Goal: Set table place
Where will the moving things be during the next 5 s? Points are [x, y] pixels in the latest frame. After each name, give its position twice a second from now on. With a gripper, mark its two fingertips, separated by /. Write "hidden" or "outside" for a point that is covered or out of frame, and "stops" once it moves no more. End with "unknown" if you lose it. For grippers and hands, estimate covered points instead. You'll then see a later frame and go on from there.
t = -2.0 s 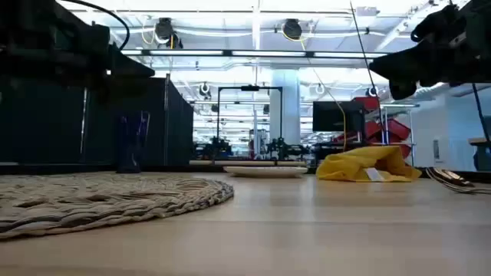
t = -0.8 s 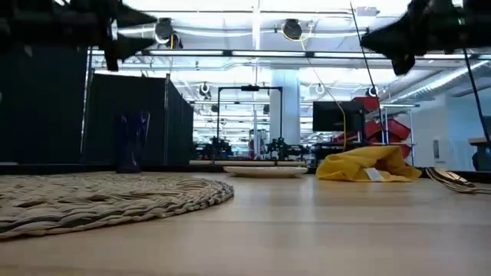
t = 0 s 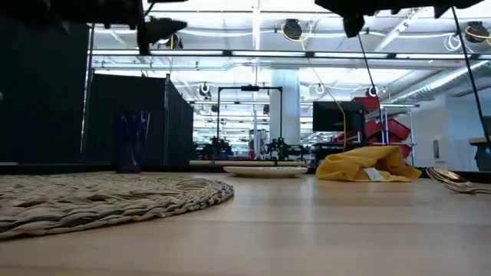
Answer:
round woven placemat: [96, 201] [96, 201] [96, 201] [110, 204] [145, 203] [216, 196] [232, 194] stops
blue and yellow patterned plate: [265, 172] [265, 172] [265, 172] [265, 172] [265, 172] [265, 172] [265, 172] [265, 172] [271, 172] [277, 172] [275, 172]
left gripper: [189, 0]/[187, 25] [148, 69]/[145, 82] [107, 139]/[103, 140] [121, 167]/[115, 167] [177, 177]/[171, 177] [248, 175]/[243, 175] [258, 127]/[253, 128] [253, 124]/[241, 136] [252, 134]/[237, 149] [252, 144]/[236, 160] [250, 150]/[235, 164]
right gripper: [315, 1]/[316, 3] [295, 59]/[298, 62] [276, 117]/[280, 121] [290, 96]/[294, 99] [298, 85]/[301, 88] [306, 91]/[309, 94] [310, 99]/[313, 102] [298, 121]/[308, 129] [299, 142]/[310, 149] [305, 162]/[314, 167] [302, 167]/[312, 171]

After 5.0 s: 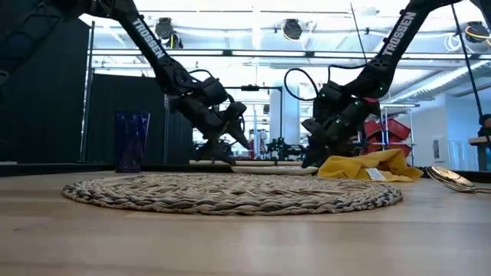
round woven placemat: [232, 194] [227, 195] [226, 195] [226, 195] [226, 195] [226, 195] [226, 196] [221, 197] [211, 199] stops
blue and yellow patterned plate: [275, 172] [258, 171] [254, 171] [254, 171] [253, 171] [251, 166] [252, 163] [252, 162] [250, 161] [253, 159] [257, 157]
left gripper: [250, 150]/[235, 164] [240, 155]/[223, 166] [232, 159]/[215, 168] [225, 163]/[208, 170] [231, 164]/[210, 170] [230, 165]/[211, 170] [231, 161]/[214, 165] [231, 158]/[215, 161] [230, 158]/[214, 160] [234, 153]/[217, 156] [236, 153]/[220, 156]
right gripper: [302, 167]/[312, 171] [297, 166]/[302, 172] [295, 165]/[299, 172] [293, 164]/[297, 172] [288, 167]/[294, 174] [286, 168]/[294, 173] [288, 170]/[295, 173] [289, 170]/[295, 173] [288, 170]/[294, 173] [290, 168]/[295, 171] [287, 163]/[295, 165]

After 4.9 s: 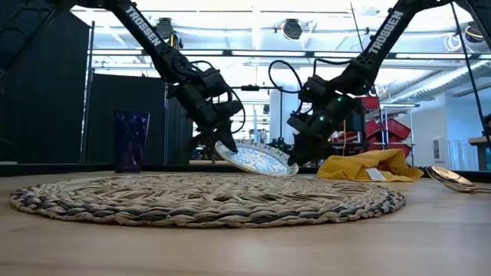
round woven placemat: [209, 199] [204, 201] [203, 202] [201, 202] [201, 202] [204, 205] [211, 213] [218, 220] [223, 225] [224, 225] [226, 226]
blue and yellow patterned plate: [256, 158] [258, 156] [257, 143] [256, 130] [240, 116] [227, 113] [228, 126] [228, 138] [228, 149] [225, 161] [215, 178]
left gripper: [236, 153]/[219, 156] [237, 153]/[220, 156] [238, 137]/[222, 141] [240, 122]/[223, 126] [239, 99]/[223, 104] [233, 86]/[219, 92] [222, 91]/[209, 99] [211, 96]/[199, 106] [195, 100]/[187, 109] [169, 114]/[167, 114] [154, 122]/[154, 119]
right gripper: [288, 165]/[295, 167] [280, 153]/[293, 156] [281, 137]/[295, 141] [283, 121]/[297, 125] [280, 107]/[297, 111] [279, 102]/[298, 107] [283, 112]/[302, 117] [287, 123]/[306, 127] [286, 128]/[305, 134] [277, 126]/[293, 135] [273, 136]/[283, 140]

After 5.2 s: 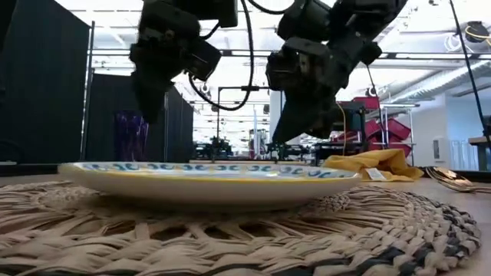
round woven placemat: [228, 227] [228, 227] [245, 214] [262, 200] [278, 187] [264, 186] [247, 185] [227, 183] [219, 182] [222, 183] [245, 186]
blue and yellow patterned plate: [209, 186] [209, 186] [237, 182] [264, 178] [291, 174] [277, 173] [260, 173] [242, 171] [234, 171] [237, 171] [255, 172]
left gripper: [151, 123]/[150, 121] [142, 130]/[137, 128] [167, 135]/[163, 134] [192, 141]/[188, 140] [217, 147]/[213, 146] [203, 169]/[198, 168] [188, 169]/[183, 168] [173, 154]/[169, 154] [165, 151]/[162, 150] [161, 160]/[156, 159] [157, 167]/[152, 167]
right gripper: [273, 143]/[280, 143] [295, 172]/[302, 172] [318, 162]/[324, 162] [341, 152]/[346, 152] [364, 142]/[368, 141] [374, 158]/[379, 158] [355, 167]/[359, 168] [315, 171]/[320, 172] [307, 174]/[312, 174] [316, 180]/[321, 180] [340, 183]/[346, 183]

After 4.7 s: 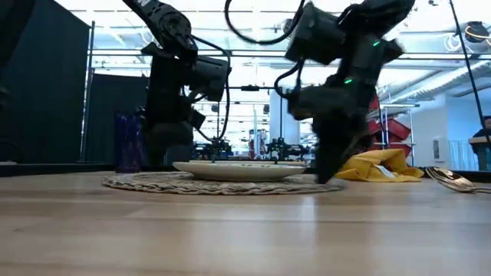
round woven placemat: [224, 183] [259, 187] [247, 185] [239, 184] [239, 184] [236, 184] [250, 186] [275, 189] [285, 191] [306, 193] [311, 193]
blue and yellow patterned plate: [239, 171] [266, 173] [253, 172] [245, 172] [244, 172] [241, 172] [259, 171] [279, 173] [287, 174] [304, 175] [308, 176]
left gripper: [158, 166]/[153, 165] [156, 169]/[151, 168] [163, 170]/[159, 169] [157, 170]/[153, 169] [160, 171]/[155, 170] [172, 172]/[167, 171] [162, 167]/[157, 167] [173, 172]/[168, 171] [180, 174]/[176, 173] [188, 175]/[184, 174] [187, 175]/[183, 174]
right gripper: [318, 183]/[324, 183] [355, 183]/[361, 183] [346, 179]/[351, 179] [348, 179]/[354, 179] [332, 177]/[338, 178] [296, 165]/[300, 166] [313, 167]/[318, 168] [341, 166]/[347, 167] [385, 161]/[392, 161] [410, 164]/[415, 164] [444, 169]/[453, 169]

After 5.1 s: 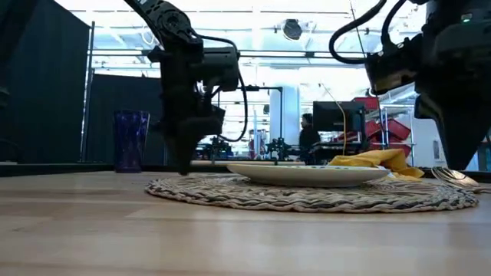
round woven placemat: [311, 193] [311, 193] [311, 193] [312, 193] [303, 192] [289, 191] [277, 190] [275, 190] [269, 191] [263, 192] [259, 192]
blue and yellow patterned plate: [308, 176] [308, 176] [308, 176] [307, 175] [290, 175] [274, 174] [265, 173] [263, 173] [258, 174] [253, 174] [250, 174]
left gripper: [186, 175]/[182, 174] [178, 175]/[173, 174] [183, 176]/[179, 175] [188, 170]/[183, 170] [191, 175]/[186, 174] [192, 162]/[187, 161] [198, 115]/[194, 114] [204, 80]/[200, 81] [191, 88]/[187, 89] [179, 97]/[175, 96] [170, 107]/[165, 106]
right gripper: [451, 169]/[461, 169] [397, 166]/[404, 166] [408, 190]/[417, 190] [394, 185]/[402, 185] [371, 181]/[378, 182] [348, 155]/[353, 156] [327, 131]/[331, 131] [321, 150]/[326, 149] [331, 152]/[336, 152] [340, 155]/[346, 154] [344, 156]/[350, 155]

